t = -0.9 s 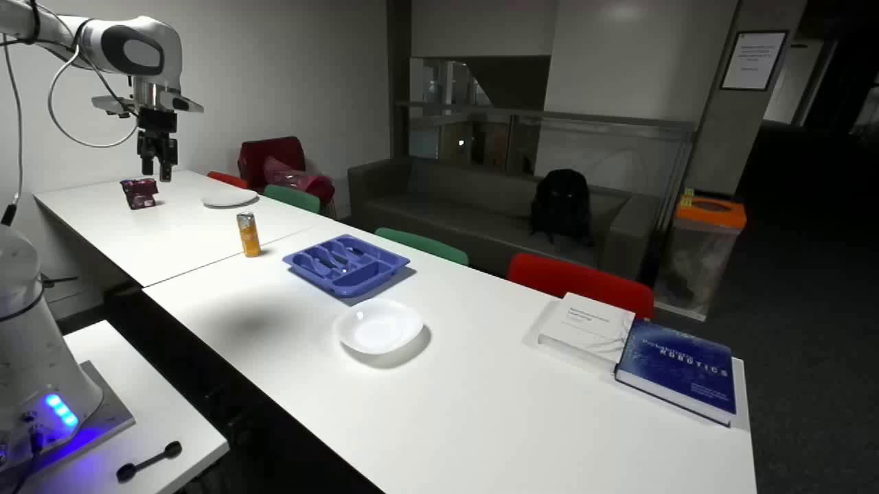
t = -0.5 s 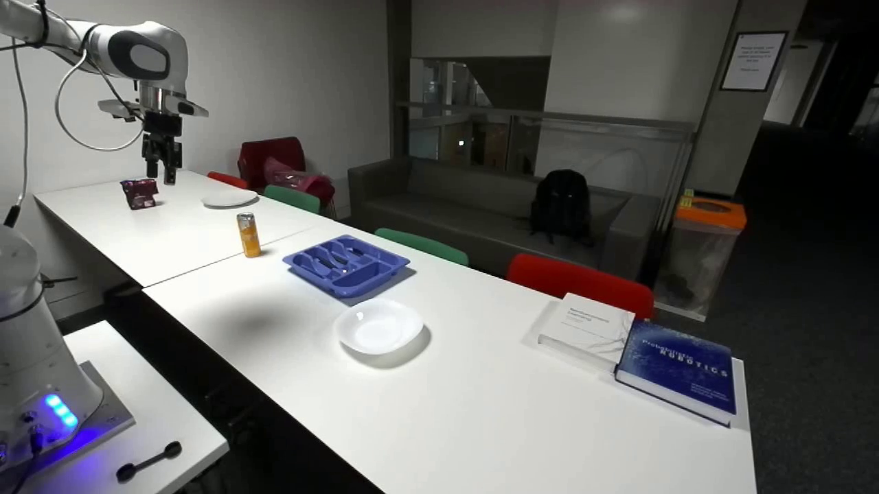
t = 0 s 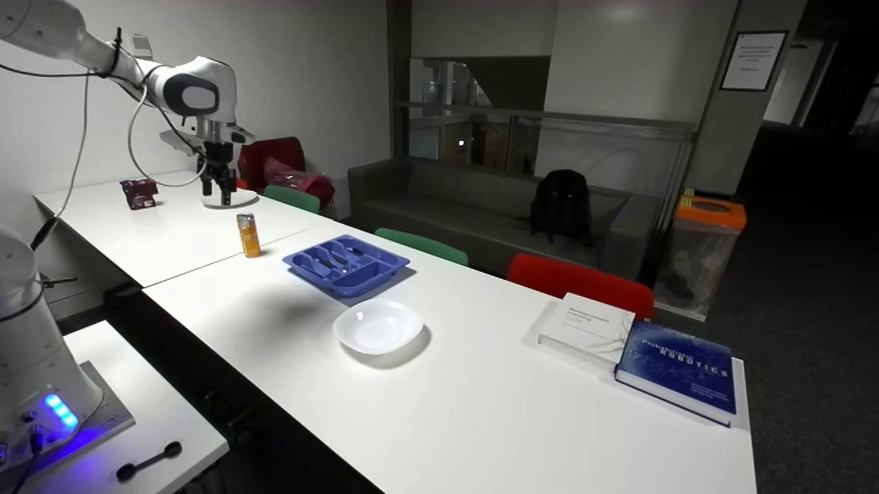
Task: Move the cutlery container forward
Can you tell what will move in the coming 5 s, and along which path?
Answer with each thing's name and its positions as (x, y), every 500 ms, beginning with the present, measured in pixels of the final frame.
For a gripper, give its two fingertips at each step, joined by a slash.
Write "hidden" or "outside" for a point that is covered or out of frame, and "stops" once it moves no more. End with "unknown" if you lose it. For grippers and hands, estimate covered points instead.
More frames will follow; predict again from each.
robot gripper: (207, 196)/(227, 206) (267, 223)/(279, 235) (267, 223)/(280, 237) (281, 228)/(287, 240) (288, 251)/(291, 259) (294, 264)/(301, 275) (296, 279)/(308, 289) (302, 284)/(315, 295) (307, 282)/(323, 293) (311, 281)/(327, 291) (315, 279)/(332, 288)

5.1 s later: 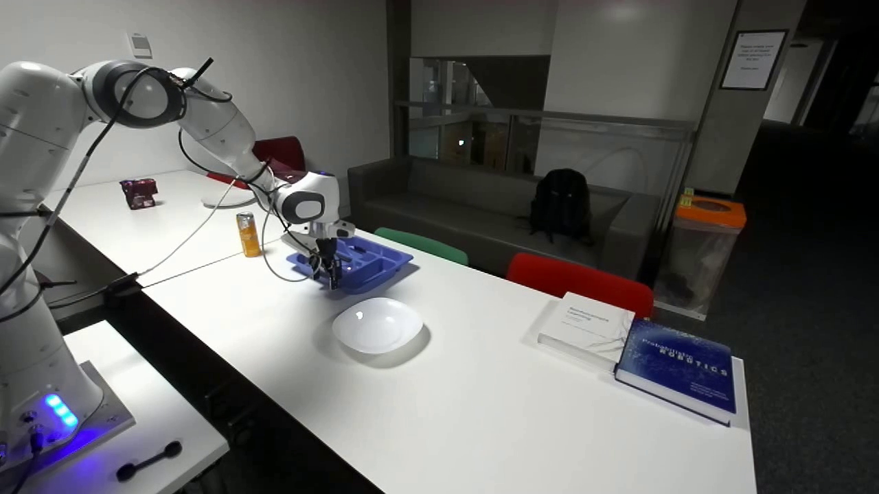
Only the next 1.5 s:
robot gripper: (316, 279)/(332, 288) (308, 268)/(323, 277) (301, 257)/(315, 267) (294, 247)/(306, 257)

